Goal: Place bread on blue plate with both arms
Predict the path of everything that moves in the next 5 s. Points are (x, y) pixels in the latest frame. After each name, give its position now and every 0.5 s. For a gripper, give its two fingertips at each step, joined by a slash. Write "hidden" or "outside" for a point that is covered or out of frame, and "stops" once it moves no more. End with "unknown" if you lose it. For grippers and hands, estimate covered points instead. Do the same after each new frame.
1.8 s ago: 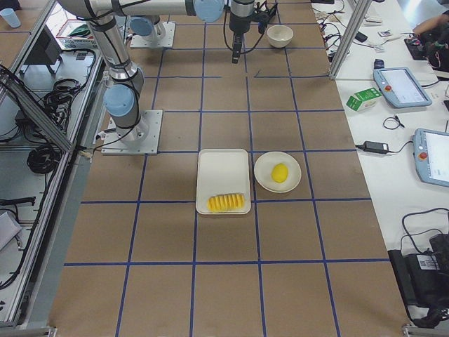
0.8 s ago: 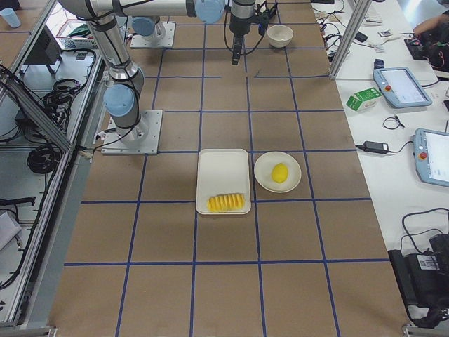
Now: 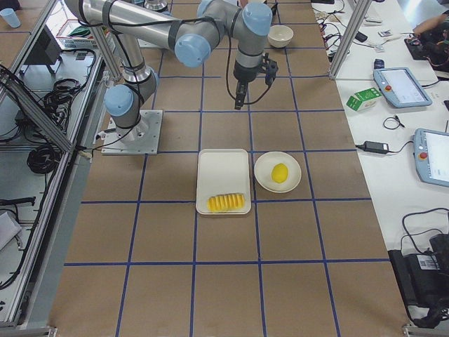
yellow ridged bread: (226, 203) (226, 203) (226, 203) (226, 203) (226, 203) (227, 195) (229, 185) (234, 158) (240, 120) (244, 93) (246, 80)
robot's right gripper: (241, 91)/(238, 109) (245, 145)/(242, 165) (243, 179)/(243, 200) (234, 185)/(233, 206) (229, 190)/(228, 210) (226, 194)/(226, 209) (228, 192)/(227, 195) (235, 156)/(235, 159) (242, 116)/(242, 118) (245, 92)/(245, 94) (248, 74)/(247, 76)

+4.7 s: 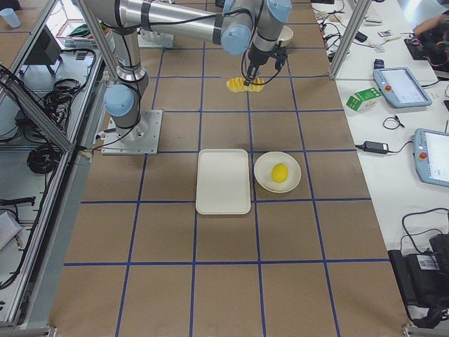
yellow ridged bread: (246, 84) (246, 75) (246, 66) (245, 64) (244, 63) (242, 63) (241, 66) (240, 70) (240, 73) stops
blue plate: hidden hidden (231, 31) (233, 42) (236, 56) (238, 71) (239, 75) stops
robot's left gripper: outside outside (227, 8)/(227, 8) (230, 40)/(230, 40) (233, 56)/(233, 56) (234, 61)/(235, 61) (236, 51)/(239, 54) (238, 24)/(239, 32) outside outside outside
robot's right gripper: (247, 82)/(246, 84) (247, 69)/(246, 70) (246, 64)/(246, 65) (248, 60)/(247, 61) (246, 58)/(246, 59) (243, 59)/(243, 61) (241, 66)/(241, 67) (241, 69)/(241, 71) (244, 61)/(241, 72) (248, 55)/(246, 67) (248, 55)/(244, 68)

